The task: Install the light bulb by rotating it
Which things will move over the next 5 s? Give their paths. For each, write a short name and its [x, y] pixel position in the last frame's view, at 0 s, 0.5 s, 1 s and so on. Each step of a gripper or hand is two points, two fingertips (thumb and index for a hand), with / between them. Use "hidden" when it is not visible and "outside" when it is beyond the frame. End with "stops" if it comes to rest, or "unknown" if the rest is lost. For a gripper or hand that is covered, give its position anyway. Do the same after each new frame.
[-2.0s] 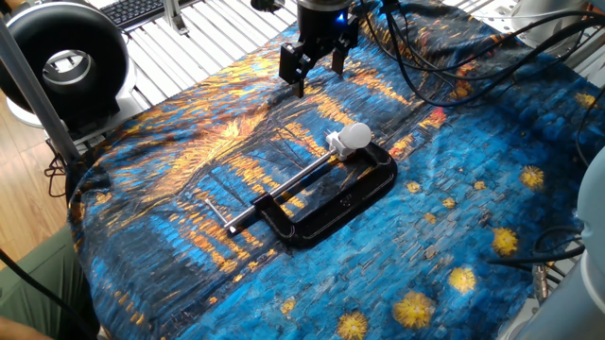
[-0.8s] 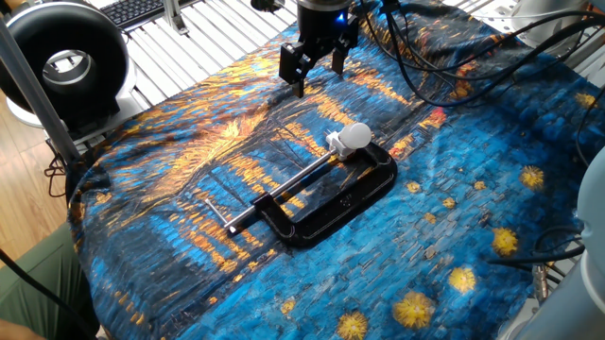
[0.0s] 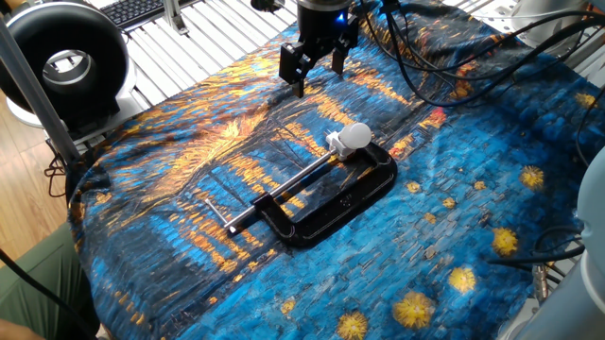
gripper: [300, 95]/[336, 74] [300, 95]/[336, 74] [300, 95]/[336, 74] [300, 95]/[336, 74] [300, 95]/[336, 74] [317, 88]/[318, 88] [317, 83]/[317, 82] [316, 84]/[317, 84] [316, 89]/[317, 89] [316, 92]/[317, 92] [316, 95]/[317, 94]

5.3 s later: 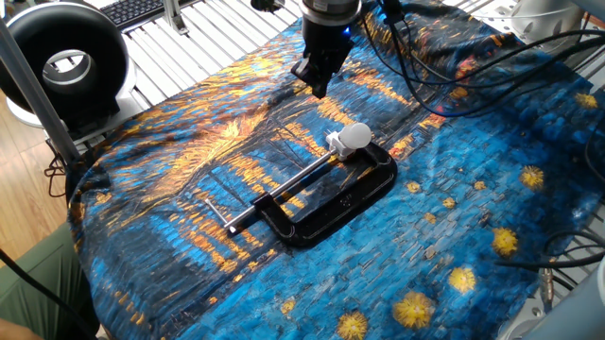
gripper: [317, 96]/[318, 96] [316, 94]/[316, 94] [335, 96]/[336, 96] [359, 106]/[361, 105] [359, 118]/[368, 111] [357, 121]/[370, 111] [360, 122]/[375, 110] [363, 121]/[379, 108] [375, 123]/[390, 110] [379, 129]/[396, 116] [371, 137]/[389, 124]

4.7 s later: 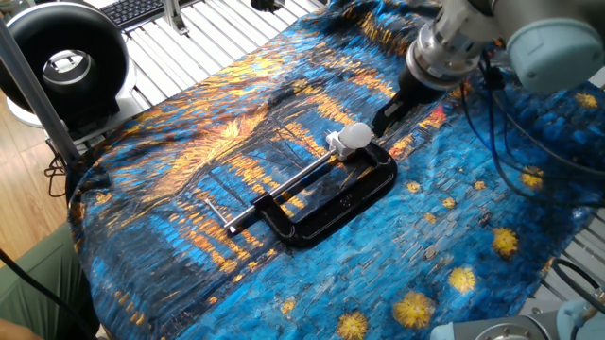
gripper: [377, 133]/[395, 119] [366, 140]/[385, 127] [357, 143]/[377, 129] [348, 137]/[369, 122] [344, 135]/[364, 121] [344, 135]/[364, 121] [342, 136]/[362, 122] [344, 137]/[361, 125] [347, 134]/[360, 125] [346, 134]/[361, 124] [349, 138]/[367, 125]

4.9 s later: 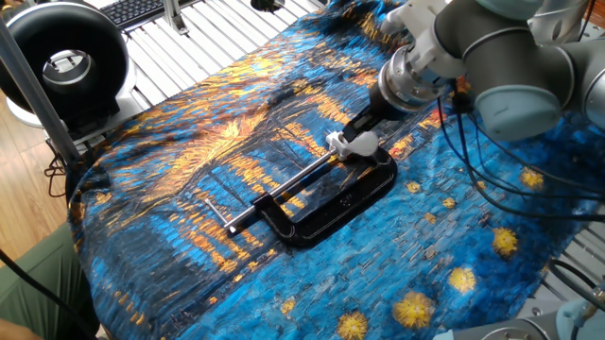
white light bulb: [361, 144] [342, 163] [344, 172] [345, 173] [345, 173] [345, 173] [340, 169] [351, 178] [348, 176] [346, 176] [341, 174]
human hand on the left: outside outside outside outside [248, 178]/[265, 161] [312, 178]/[337, 163] [335, 181]/[337, 156] [339, 187]/[344, 169] [337, 190]/[341, 167] [333, 190]/[340, 167] [323, 186]/[335, 165]
gripper: [347, 138]/[366, 125] [350, 138]/[368, 125] [348, 145]/[366, 133] [348, 175]/[363, 156] [363, 200]/[368, 173] [374, 195]/[371, 165] [370, 193]/[364, 163] [369, 188]/[363, 159] [365, 192]/[360, 163] [358, 192]/[355, 172] [354, 185]/[353, 173]

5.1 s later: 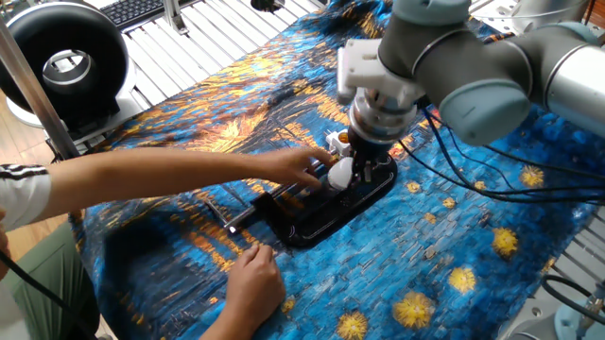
white light bulb: [340, 174] [350, 154] [365, 129] [362, 124] [362, 123] [371, 125] [356, 117] [351, 116] [351, 117] [350, 119] [349, 123]
human hand on the left: [320, 185]/[334, 164] [230, 186]/[244, 171] [156, 193]/[162, 188] [150, 199]/[157, 193] [128, 222]/[137, 212] outside outside outside outside outside outside
human hand on the right: [255, 246]/[267, 247] [253, 248]/[264, 248] [250, 251]/[259, 248] [187, 275]/[203, 271] outside outside outside outside outside outside outside
gripper: [353, 182]/[352, 173] [359, 161]/[359, 161] [374, 139]/[374, 139] [372, 128]/[372, 127] [372, 131]/[373, 130] [374, 131]/[375, 131] [362, 126]/[362, 125] [356, 123]/[357, 123] [357, 124]/[357, 123] [356, 126]/[357, 126] [353, 129]/[354, 129]

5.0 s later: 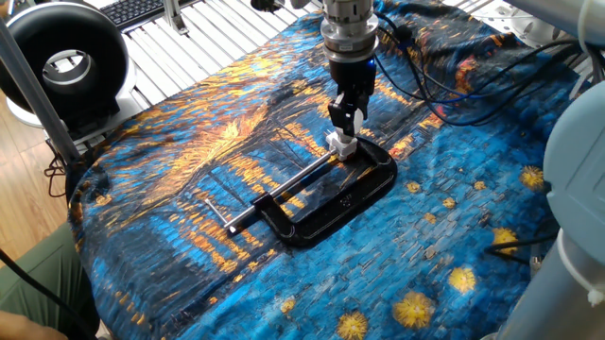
gripper: [354, 129]/[354, 128] [354, 129]/[354, 129] [349, 132]/[357, 121] [351, 133]/[359, 119] [349, 134]/[358, 118] [348, 135]/[357, 117] [347, 131]/[354, 112] [339, 121]/[338, 100] [341, 118]/[330, 92] [349, 121]/[332, 95] [355, 125]/[336, 100]

